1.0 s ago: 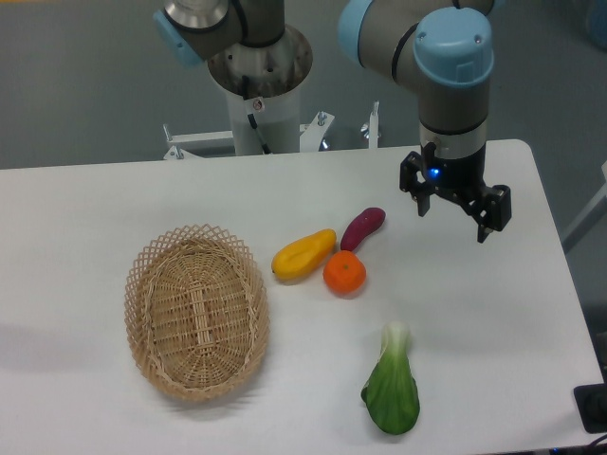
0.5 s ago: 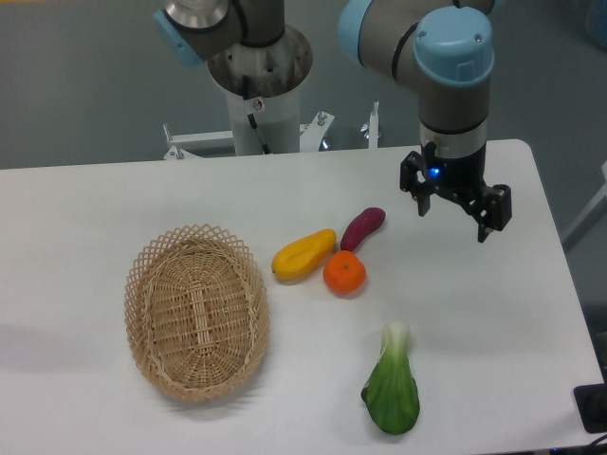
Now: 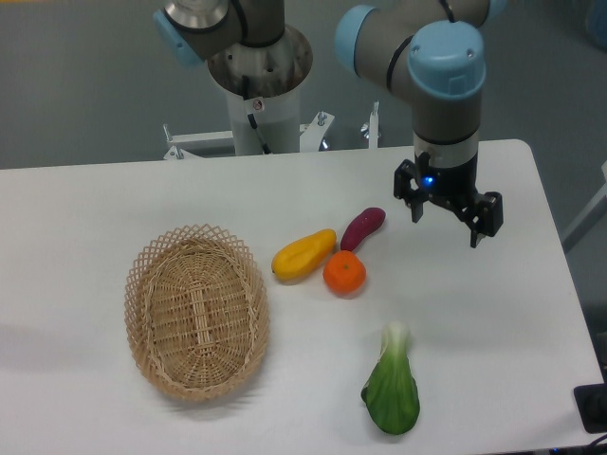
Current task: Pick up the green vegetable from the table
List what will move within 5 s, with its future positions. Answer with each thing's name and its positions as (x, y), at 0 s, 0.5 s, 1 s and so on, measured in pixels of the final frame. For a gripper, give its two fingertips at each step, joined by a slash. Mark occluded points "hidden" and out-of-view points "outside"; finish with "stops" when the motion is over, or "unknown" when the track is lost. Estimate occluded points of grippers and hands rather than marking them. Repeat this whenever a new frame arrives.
green bok choy: (392, 383) (392, 383) (392, 383) (392, 383) (392, 383) (392, 383) (393, 381) (397, 377) (376, 350) (364, 305) (371, 274)
gripper: (472, 242)/(419, 219) (453, 270)/(402, 248) (439, 306)/(386, 293) (424, 325)/(374, 310) (424, 334)/(374, 321) (418, 339)/(370, 326) (408, 339)/(385, 333) (414, 335)/(394, 331) (391, 311)/(370, 305) (392, 247)/(371, 238) (402, 221)/(381, 212)

